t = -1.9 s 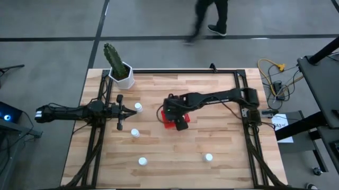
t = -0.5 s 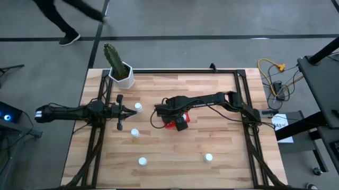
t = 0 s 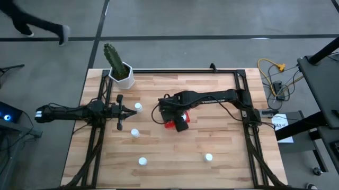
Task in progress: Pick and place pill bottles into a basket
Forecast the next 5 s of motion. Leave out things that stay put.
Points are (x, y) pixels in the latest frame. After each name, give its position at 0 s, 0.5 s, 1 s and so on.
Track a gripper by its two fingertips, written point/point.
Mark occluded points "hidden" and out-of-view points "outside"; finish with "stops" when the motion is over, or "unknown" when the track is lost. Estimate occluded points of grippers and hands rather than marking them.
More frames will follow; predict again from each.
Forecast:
robot's right gripper: (174, 122)/(172, 117) (183, 138)/(181, 134) (196, 151)/(194, 146) (206, 155)/(204, 151) (209, 160)/(206, 155) (209, 159)/(207, 155) (210, 162)/(207, 154) (212, 163)/(208, 153) (210, 162)/(206, 153) stops

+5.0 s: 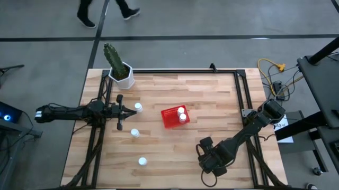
robot's right gripper: (209, 161)/(206, 154) (207, 158)/(205, 153) (198, 148)/(196, 143) (187, 133)/(185, 128) (181, 116)/(179, 111) (180, 112)/(178, 107) (174, 114)/(172, 109) (174, 114)/(173, 110) (175, 115)/(174, 111) (176, 114)/(174, 110) (176, 113)/(174, 108)

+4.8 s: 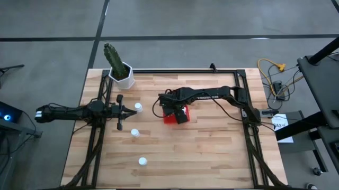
robot's right gripper: (176, 113)/(174, 108) (176, 113)/(175, 108) (177, 112)/(175, 107) (177, 111)/(175, 105) (182, 114)/(181, 108) (190, 120)/(188, 114) (197, 123)/(195, 117) (210, 120)/(209, 115) (222, 115)/(222, 115) (224, 116)/(224, 116) (221, 118)/(221, 118)

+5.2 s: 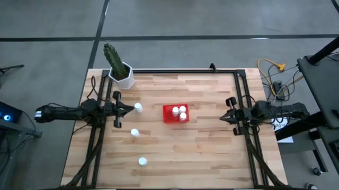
robot's left gripper: (135, 108)/(135, 108) (136, 108)/(136, 109) (137, 108)/(137, 112) (141, 112)/(139, 117) (152, 121)/(149, 126) (158, 120)/(156, 125) (156, 116)/(155, 121) (153, 118)/(152, 123) (152, 123)/(149, 133) (149, 139)/(142, 150) (149, 155)/(142, 165)

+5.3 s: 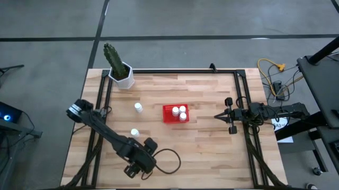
robot's left gripper: (151, 158)/(143, 167) (150, 159)/(143, 169) (149, 159)/(143, 168) (148, 158)/(142, 167) (148, 158)/(142, 167) (148, 158)/(142, 167) (147, 159)/(142, 168) (146, 161)/(144, 166) (148, 157)/(145, 162) (158, 144)/(156, 149) (168, 130)/(167, 135)

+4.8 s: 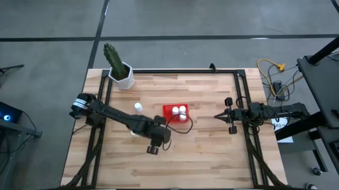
robot's left gripper: (164, 136)/(163, 141) (171, 123)/(171, 128) (177, 118)/(177, 122) (180, 112)/(179, 117) (179, 114)/(179, 119) stops

